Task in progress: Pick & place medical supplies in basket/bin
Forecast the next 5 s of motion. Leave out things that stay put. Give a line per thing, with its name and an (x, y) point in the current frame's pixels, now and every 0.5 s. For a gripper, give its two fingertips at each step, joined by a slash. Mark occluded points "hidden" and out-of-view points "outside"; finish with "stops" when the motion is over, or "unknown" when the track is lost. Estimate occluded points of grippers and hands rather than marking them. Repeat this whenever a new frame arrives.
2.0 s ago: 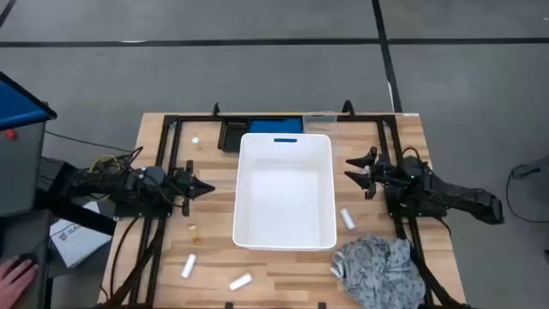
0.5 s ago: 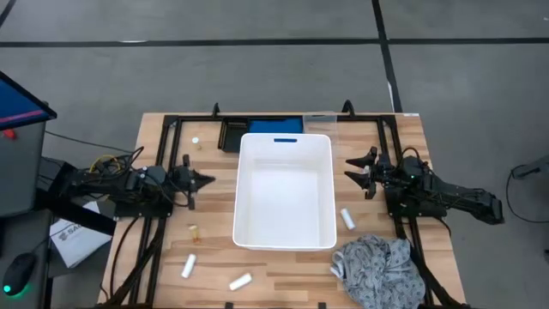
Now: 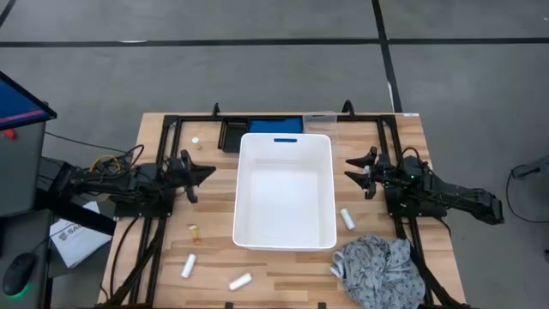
grey patterned cloth gown: (378, 272) (378, 272) (378, 272) (378, 272) (378, 272) (378, 272) (378, 272) (378, 271) (380, 274) (384, 277) (369, 228)
robot's left gripper: (216, 167)/(216, 167) (203, 148)/(203, 148) (192, 133)/(191, 134) (179, 120)/(170, 135) (206, 119)/(201, 145) (209, 121)/(205, 148) (212, 121)/(209, 146) (213, 122)/(209, 145) (219, 125)/(217, 148) (224, 128)/(222, 150) (224, 127)/(222, 150)
robot's right gripper: (344, 172)/(346, 162) (346, 169)/(347, 159) (397, 157)/(383, 150) (409, 159)/(400, 152) (402, 203)/(401, 197) (394, 269)/(391, 258) (382, 288)/(383, 274) (375, 281)/(380, 270) (385, 278)/(385, 278) (401, 281)/(401, 281) (389, 221)/(389, 221)

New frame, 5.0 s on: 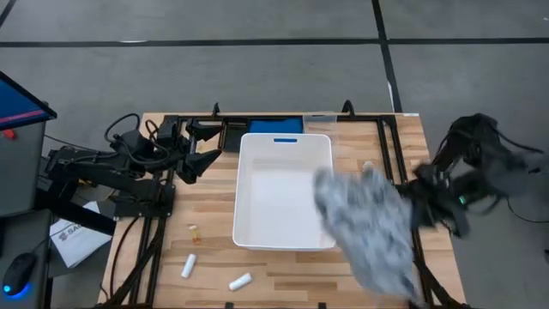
grey patterned cloth gown: (369, 228) (305, 165) (288, 182) (284, 201) (283, 209) stops
robot's left gripper: (224, 127)/(222, 150) (221, 124)/(218, 147) (221, 124)/(219, 147) (221, 124)/(219, 148) (209, 118)/(221, 137) (186, 128)/(200, 131) (189, 131)/(202, 136) (188, 141)/(202, 145) (189, 138)/(203, 140) (190, 141)/(203, 143) (193, 142)/(202, 143)
robot's right gripper: (389, 221)/(389, 221) (321, 170)/(321, 170) (294, 182)/(294, 182) (290, 184)/(294, 180) (304, 175)/(310, 167) (317, 151)/(319, 144) (321, 156)/(320, 149) stops

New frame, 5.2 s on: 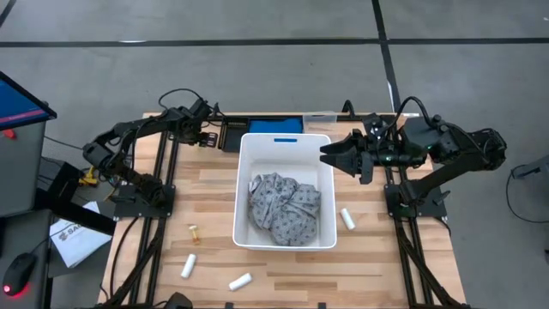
amber vial with white cap: (196, 143) (196, 142) hidden hidden hidden hidden (231, 130) stops
robot's left gripper: (194, 142)/(202, 143) (195, 142)/(201, 143) (204, 128)/(209, 128) (228, 123)/(233, 122) (235, 123)/(239, 123) (228, 127)/(233, 127) (227, 124)/(234, 125) (223, 110)/(230, 113) (201, 172)/(208, 175) (190, 208)/(199, 213) (184, 225)/(196, 228)

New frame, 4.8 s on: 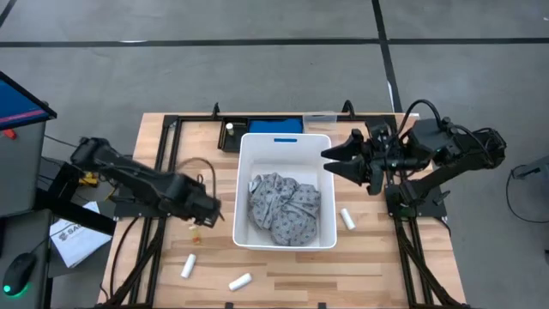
amber vial with white cap: (195, 233) (195, 233) (195, 233) (195, 233) (196, 232) (199, 227) (212, 193) (225, 159) (238, 124) (238, 126) (239, 129)
robot's left gripper: (187, 219)/(198, 222) (186, 231)/(197, 234) (183, 232)/(195, 233) (192, 231)/(201, 230) (196, 229)/(202, 228) (199, 225)/(204, 224) (218, 188)/(223, 187) (226, 134)/(230, 134) (238, 125)/(243, 126) stops

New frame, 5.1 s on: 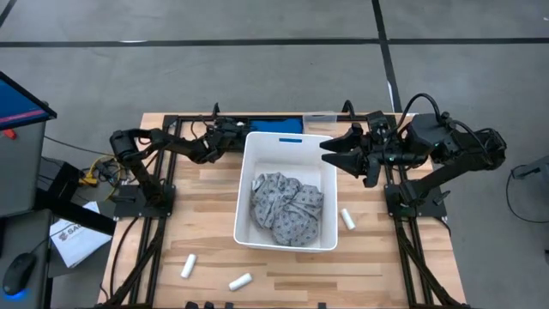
robot's left gripper: (235, 124)/(242, 126) (236, 116)/(243, 119) (221, 161)/(226, 165) (219, 209)/(220, 214) (223, 215)/(223, 220) (210, 230)/(210, 236) (205, 237)/(206, 242) stops
robot's right gripper: (323, 156)/(321, 146) (323, 156)/(321, 146) (323, 156)/(321, 144) (322, 168)/(321, 156) (362, 175)/(373, 170) (369, 174)/(380, 172) (368, 163)/(380, 158) (365, 164)/(378, 161) (360, 165)/(372, 162) (360, 165)/(372, 162) (361, 170)/(373, 167)

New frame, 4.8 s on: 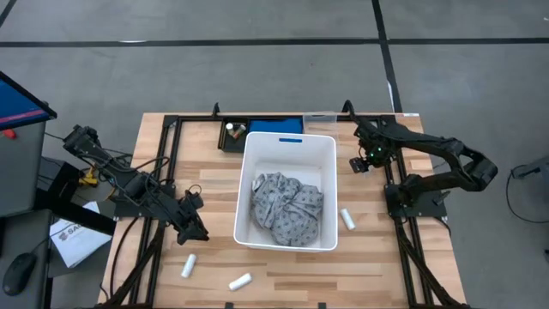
small clear bottle: (367, 168) (367, 168) (367, 168) (368, 168) (366, 161) (351, 152) (315, 148) (286, 158) (277, 165) (273, 163) (266, 165)
robot's left gripper: (207, 234)/(208, 239) (207, 234)/(208, 239) (208, 234)/(209, 238) (208, 234)/(209, 238) (211, 242)/(209, 246) (214, 197)/(207, 203) (244, 150)/(245, 164) (267, 146)/(270, 166) (265, 150)/(267, 171) (268, 153)/(270, 175) (270, 154)/(272, 176)
robot's right gripper: (362, 171)/(374, 168) (359, 169)/(371, 166) (361, 168)/(369, 166) (362, 170)/(369, 168) (362, 165)/(367, 166) (357, 146)/(358, 149) (316, 145)/(313, 147) (288, 155)/(285, 156) (280, 161)/(278, 162) (275, 159)/(273, 160) (259, 163)/(257, 164)

